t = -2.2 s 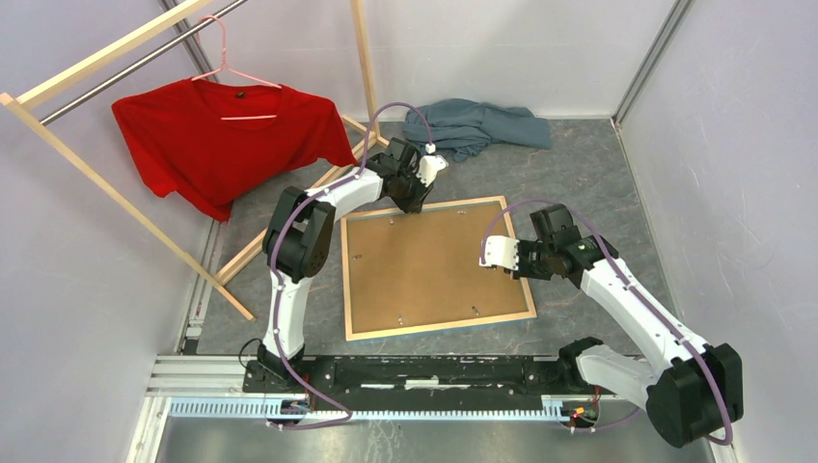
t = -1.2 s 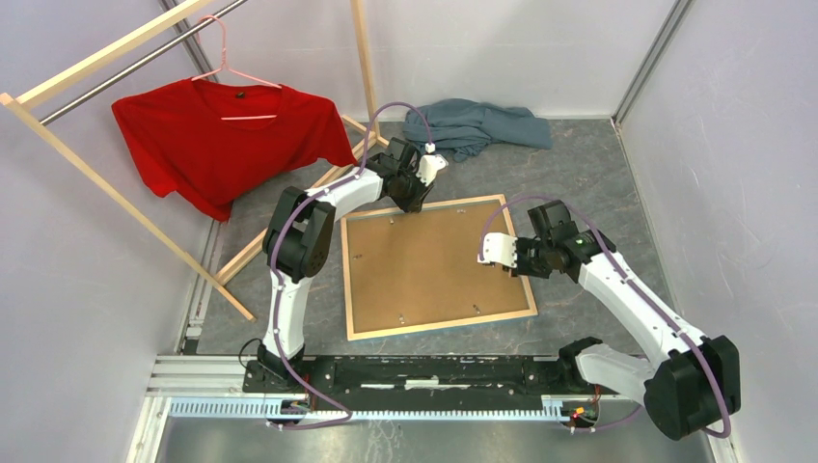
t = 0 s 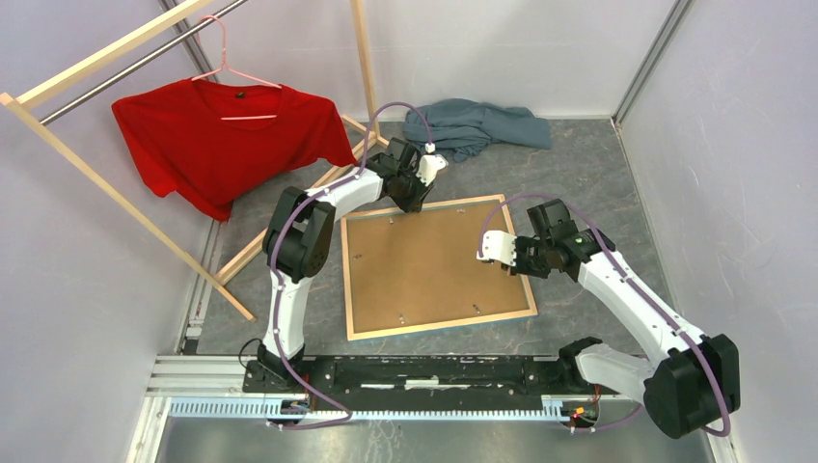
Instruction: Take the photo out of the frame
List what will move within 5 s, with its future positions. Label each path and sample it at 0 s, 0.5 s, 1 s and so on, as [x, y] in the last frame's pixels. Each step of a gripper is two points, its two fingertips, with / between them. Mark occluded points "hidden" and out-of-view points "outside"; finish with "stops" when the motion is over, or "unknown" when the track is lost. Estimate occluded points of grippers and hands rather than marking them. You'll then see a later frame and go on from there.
robot's left gripper: [415, 205]/[418, 209] [415, 205]/[418, 209] [415, 205]/[418, 209] [415, 205]/[418, 209] [415, 204]/[419, 209] [412, 201]/[419, 209] [408, 183]/[426, 205] [432, 205]/[432, 237] [452, 246]/[447, 270] [453, 257]/[453, 257] [444, 234]/[444, 234]
robot's right gripper: [520, 268]/[520, 263] [519, 268]/[520, 262] [518, 267]/[519, 262] [518, 267]/[518, 262] [516, 266]/[517, 261] [511, 261]/[511, 256] [502, 248]/[504, 243] [484, 226]/[485, 221] [471, 246]/[472, 241] [469, 246]/[470, 241] [471, 247]/[484, 214]

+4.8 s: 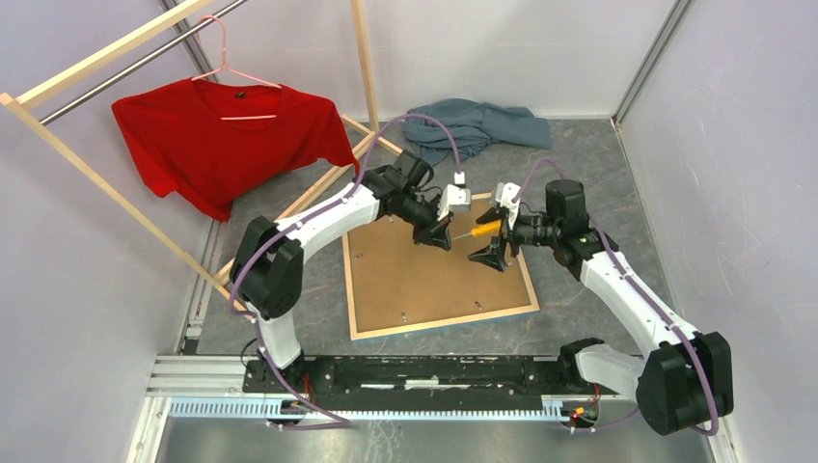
orange-handled screwdriver: [476, 231] [419, 177] [397, 173] [390, 174] [385, 173] [380, 172] stops
robot's left gripper: [450, 247]/[450, 247] [402, 195]/[402, 195] [373, 195]/[373, 195] [361, 187]/[362, 188] [357, 180]/[367, 189] [365, 167]/[382, 182] [375, 231]/[384, 263] [360, 250]/[373, 282] [329, 229]/[353, 255] stops
robot's right gripper: [469, 255]/[477, 222] [484, 232]/[506, 205] [488, 228]/[512, 202] [489, 227]/[513, 201] [490, 227]/[514, 201] [494, 226]/[519, 200] [493, 237]/[511, 208] [463, 298]/[460, 262] [458, 336]/[447, 311] [453, 329]/[447, 314] [452, 329]/[447, 316]

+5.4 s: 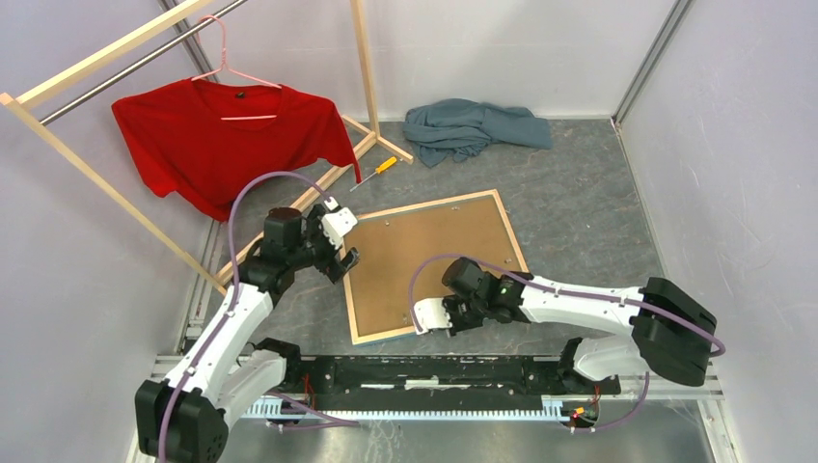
blue wooden picture frame: [432, 263] [437, 247] [438, 236] [438, 224] [439, 221] [440, 220] [440, 219] stops
robot's left gripper: [334, 232]/[356, 260] [360, 234]/[371, 271] [373, 239]/[376, 282] [363, 243]/[368, 283] [361, 238]/[366, 273] [364, 238]/[369, 263] [370, 242]/[372, 253] [370, 245]/[372, 256] [375, 240]/[377, 251] stops
robot's right gripper: [451, 319]/[451, 319] [446, 292]/[446, 292] [441, 275]/[441, 275] [436, 254]/[436, 254] [435, 251]/[435, 251] [435, 249]/[435, 249] [436, 249]/[436, 249] [442, 251]/[442, 228] [474, 261]/[473, 222] [473, 246]/[473, 211] [471, 254]/[470, 227]

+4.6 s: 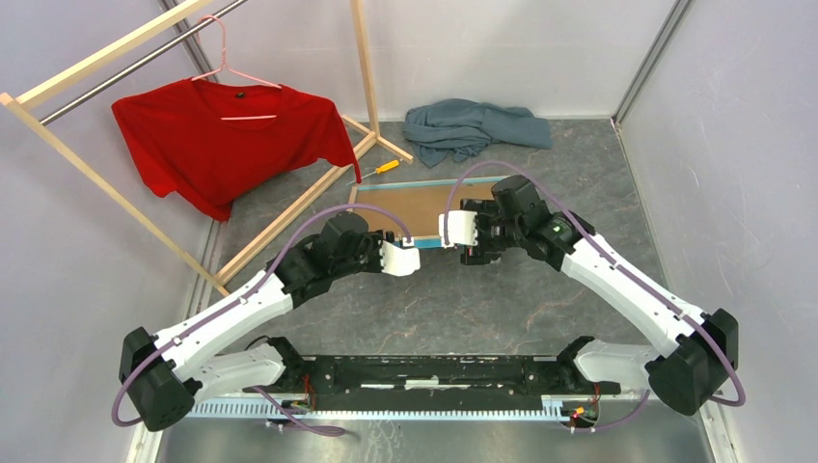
blue wooden picture frame: [442, 214] [444, 214] [447, 215] [450, 215] [455, 210] [459, 199] [467, 178] [469, 166] [460, 178] [468, 187] [482, 200]
robot's left gripper: [381, 237]/[383, 247] [382, 239]/[383, 249] [381, 236]/[382, 247] [365, 205]/[380, 240] [327, 171]/[359, 200] [299, 160]/[338, 180] [298, 163]/[337, 181] [299, 164]/[338, 182] [301, 167]/[339, 185] stops
robot's right gripper: [471, 249]/[471, 215] [470, 252]/[468, 227] [465, 238]/[465, 228] [468, 235]/[468, 225] [459, 217]/[461, 208] [463, 205]/[467, 197] [475, 184]/[480, 177] [476, 166]/[482, 160] [477, 164]/[482, 161] [495, 172]/[500, 171] [518, 182]/[522, 183]

